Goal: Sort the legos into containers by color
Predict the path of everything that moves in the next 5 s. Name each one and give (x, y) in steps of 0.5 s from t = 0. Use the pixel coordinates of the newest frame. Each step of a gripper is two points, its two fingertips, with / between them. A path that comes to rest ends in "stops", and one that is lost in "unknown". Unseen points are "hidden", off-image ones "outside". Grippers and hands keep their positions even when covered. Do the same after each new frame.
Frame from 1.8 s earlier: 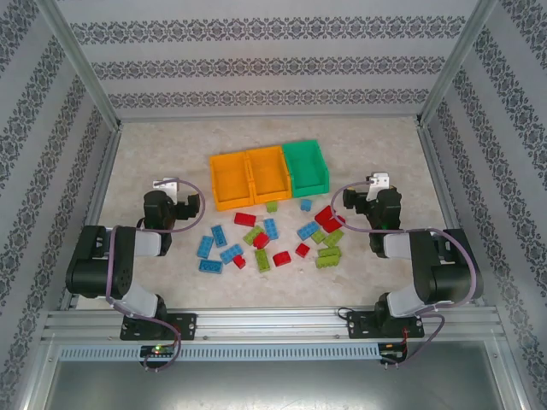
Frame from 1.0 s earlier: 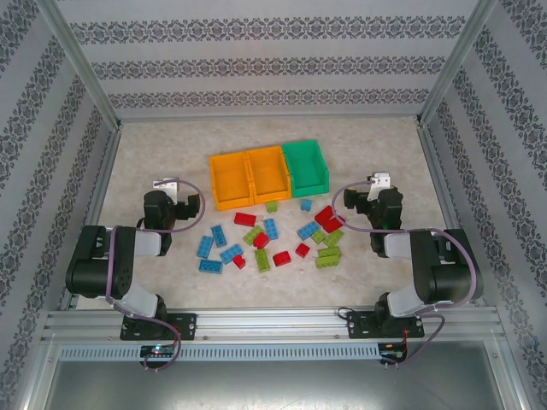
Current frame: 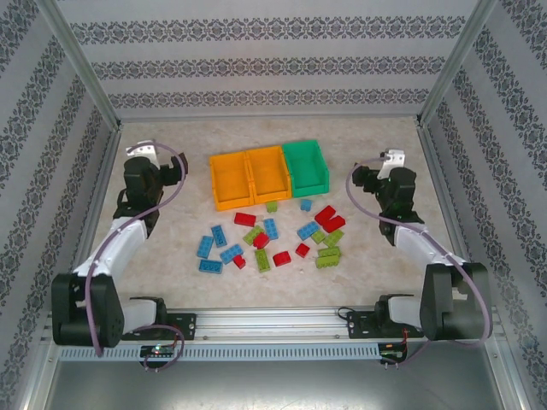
small blue brick: (306, 205) (306, 205) hidden hidden hidden hidden hidden (310, 183) (309, 184) (307, 184) (304, 186)
robot's left gripper: (147, 162)/(178, 156) (164, 199)/(192, 191) (176, 211)/(204, 206) (178, 214)/(206, 209) (179, 213)/(207, 208) (182, 214)/(210, 209) (184, 214)/(212, 211) (193, 219)/(222, 218) (204, 224)/(229, 225) (203, 231)/(228, 231) (208, 232)/(226, 232)
robot's right gripper: (360, 164)/(385, 166) (313, 180)/(333, 179) (299, 210)/(318, 208) (295, 207)/(315, 206) (299, 207)/(313, 206) (302, 196)/(310, 196) (308, 169)/(317, 170) (300, 172)/(318, 172) (321, 168)/(339, 171) (321, 174)/(334, 176) (310, 186)/(321, 187)

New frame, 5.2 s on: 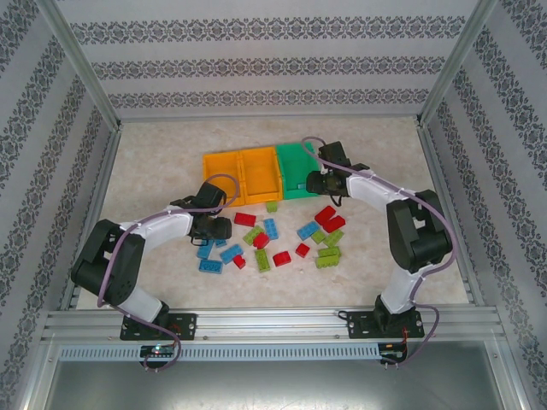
long blue brick: (219, 236) (218, 234) hidden hidden (295, 174) (292, 179) stops
robot's left gripper: (210, 233)/(225, 233) (215, 231)/(224, 231) (229, 209)/(238, 210) (292, 167)/(299, 169) (297, 165)/(307, 167) (290, 163)/(306, 167) (271, 169)/(298, 172) (250, 177)/(277, 177) (240, 185)/(267, 185) (235, 187)/(263, 187) (228, 192)/(256, 192)
robot's right gripper: (312, 185)/(325, 187) (319, 187)/(334, 189) (323, 190)/(338, 191) (314, 203)/(331, 204) (306, 218)/(326, 217) (299, 226)/(320, 223) (297, 233)/(319, 228) (287, 232)/(308, 227) (290, 235)/(310, 232) stops

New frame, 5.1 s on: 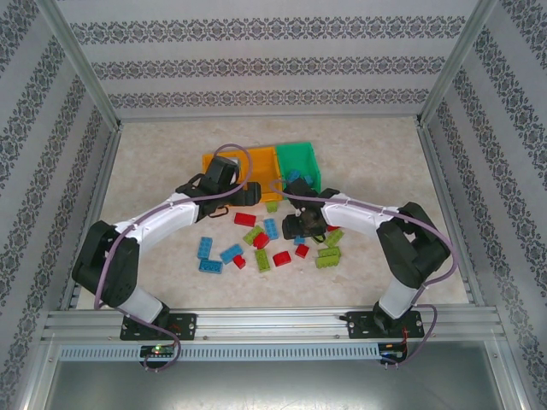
long blue brick: (300, 234) (300, 228) (303, 200) (303, 173) (300, 180) stops
long blue brick: (205, 248) (205, 248) (205, 248) (205, 248) (205, 248) (205, 248) (206, 248) (211, 241) (226, 224) (271, 190) (298, 173)
robot's left gripper: (227, 192)/(255, 192) (221, 194)/(249, 195) (208, 201)/(238, 202) (198, 212)/(228, 213) (190, 232)/(220, 233) (193, 244)/(220, 244) (199, 245)/(215, 245) (203, 243)/(212, 243) (222, 213)/(231, 213) (284, 171)/(292, 171) (299, 160)/(306, 159)
robot's right gripper: (290, 235)/(307, 233) (293, 233)/(303, 232) (299, 198)/(306, 198) (299, 167)/(307, 167) (292, 167)/(308, 167) (294, 164)/(313, 164) (307, 174)/(327, 175) (313, 182)/(334, 183) (324, 197)/(345, 199) (331, 206)/(352, 210) (318, 215)/(343, 216)

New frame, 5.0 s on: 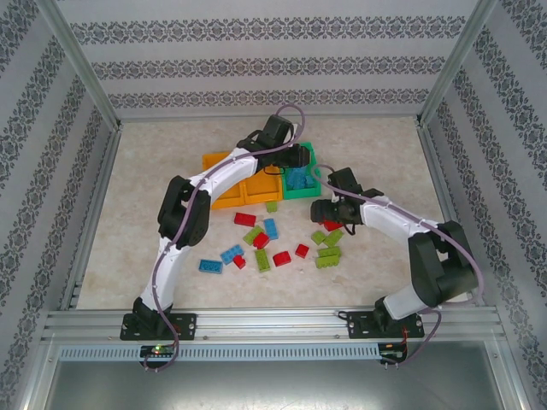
long red brick: (325, 214) (326, 216) (325, 216) (323, 217) (316, 210) (307, 197) (272, 178) (254, 170) (258, 175) stops
robot's left gripper: (299, 160)/(306, 159) (289, 162)/(308, 162) (270, 164)/(297, 164) (259, 175)/(286, 176) (249, 179)/(278, 181) (230, 187)/(259, 187) (216, 199)/(245, 200) (219, 212)/(247, 212) (225, 218)/(253, 219) (230, 216)/(258, 218) (229, 217)/(255, 220)
robot's right gripper: (317, 215)/(343, 216) (312, 214)/(338, 212) (312, 219)/(335, 218) (308, 216)/(329, 215) (307, 217)/(317, 216) (299, 195)/(307, 195) (265, 175)/(272, 176) (257, 169)/(269, 172) (259, 170)/(275, 172) (283, 175)/(302, 178) (316, 185)/(338, 190)

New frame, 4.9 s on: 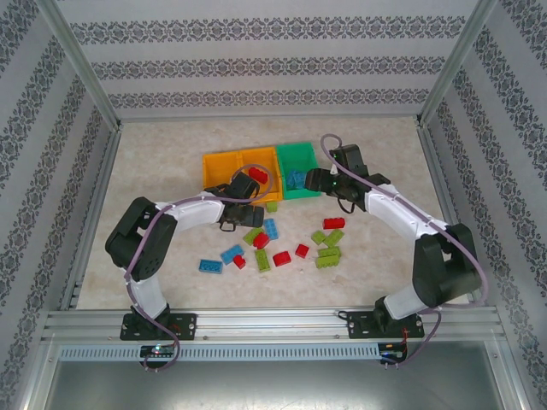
long red brick: (334, 223) (334, 223) (334, 223) (334, 223) (334, 223) (333, 223) (332, 223) hidden hidden hidden (264, 166)
robot's left gripper: (230, 216)/(256, 220) (232, 217)/(252, 220) (235, 213)/(252, 215) (257, 168)/(275, 171) (254, 174)/(271, 177) (251, 173)/(274, 177) (246, 177)/(274, 181) (243, 182)/(271, 185) (231, 184)/(260, 188) (223, 194)/(252, 198) (216, 211)/(245, 215)
robot's right gripper: (310, 181)/(331, 186) (325, 202)/(352, 208) (328, 209)/(355, 215) (322, 216)/(350, 220) (319, 222)/(347, 226) (317, 225)/(345, 227) (318, 224)/(345, 224) (323, 223)/(341, 223) (298, 190)/(315, 192) (263, 164)/(277, 168) (256, 163)/(272, 168)

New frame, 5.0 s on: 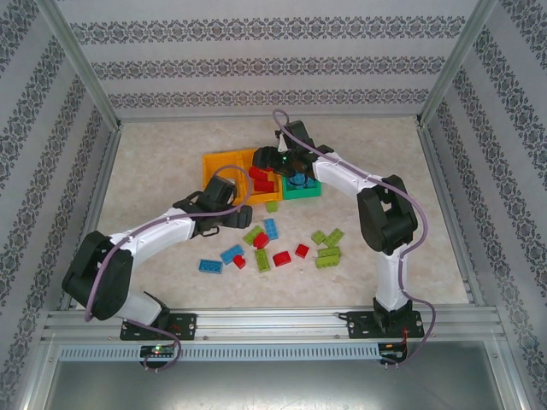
long red brick: (264, 166) (257, 174) stops
robot's left gripper: (216, 210)/(245, 215) (208, 220)/(237, 223) (197, 244)/(227, 246) (202, 251)/(231, 254) (217, 251)/(242, 260) (227, 257)/(248, 271) (232, 259)/(250, 272) (235, 259)/(249, 270) (235, 261)/(248, 271) (239, 260)/(247, 266) (252, 232)/(260, 239)
robot's right gripper: (256, 162)/(272, 168) (254, 162)/(273, 169) (256, 162)/(276, 168) (265, 171)/(285, 177) (274, 174)/(294, 180) (277, 176)/(298, 182) (278, 176)/(299, 183) (281, 176)/(302, 183) (283, 177)/(303, 184) (284, 177)/(304, 184) (295, 182)/(316, 189)

